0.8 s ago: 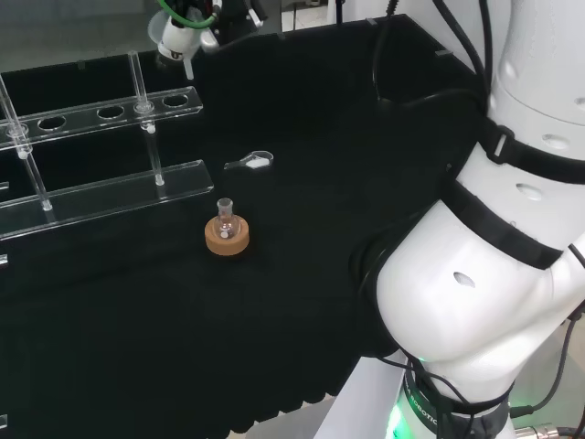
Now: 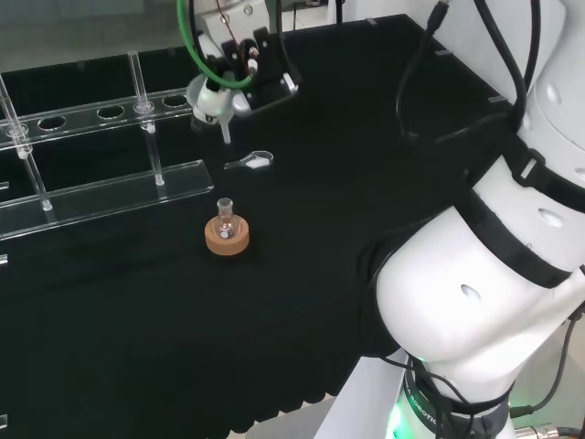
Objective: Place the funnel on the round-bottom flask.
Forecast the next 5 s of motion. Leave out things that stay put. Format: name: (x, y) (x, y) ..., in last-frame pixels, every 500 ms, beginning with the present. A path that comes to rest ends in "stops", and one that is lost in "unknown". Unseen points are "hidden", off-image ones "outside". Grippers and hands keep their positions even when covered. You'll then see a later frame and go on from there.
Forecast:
translucent plastic funnel: (214, 104) (217, 131) (219, 153) (219, 160) (219, 166) (218, 170) (218, 172) (219, 177) (217, 181) (217, 184) (217, 186)
robot's hand: (207, 100) (210, 131) (210, 149) (210, 155) (209, 162) (208, 168) (209, 171) (211, 176) (207, 180) (207, 183) (207, 186)

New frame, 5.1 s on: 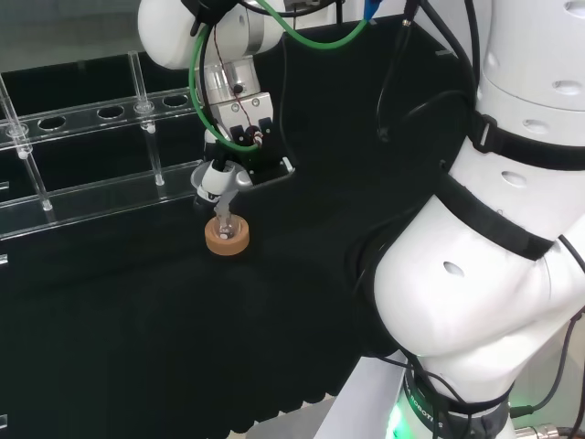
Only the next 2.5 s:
robot's hand: (208, 186) (208, 186) (209, 187) (208, 187) (201, 185) (197, 175)

